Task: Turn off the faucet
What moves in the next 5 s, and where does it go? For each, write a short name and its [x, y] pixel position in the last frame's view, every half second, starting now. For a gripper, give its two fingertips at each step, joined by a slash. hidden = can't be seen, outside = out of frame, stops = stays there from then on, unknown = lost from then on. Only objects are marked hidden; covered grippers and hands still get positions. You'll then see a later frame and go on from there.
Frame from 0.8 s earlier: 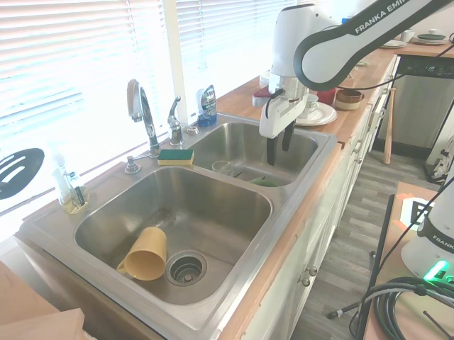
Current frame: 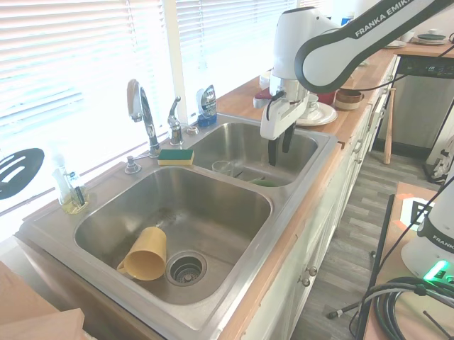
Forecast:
chrome faucet handle: [173, 113] [173, 113] [173, 113] [173, 113] [173, 113] [173, 113] [173, 113] [174, 113] [177, 116] [180, 118] [181, 119]
robot gripper with black fingers: [272, 165]/[285, 152] [276, 161]/[284, 154] [262, 149]/[265, 147] [224, 119]/[226, 118] [182, 95]/[184, 93] [178, 95]/[181, 93] [176, 96]/[178, 94] [175, 100]/[178, 99] [180, 105]/[183, 104] [185, 111]/[188, 109] [206, 120]/[208, 119]

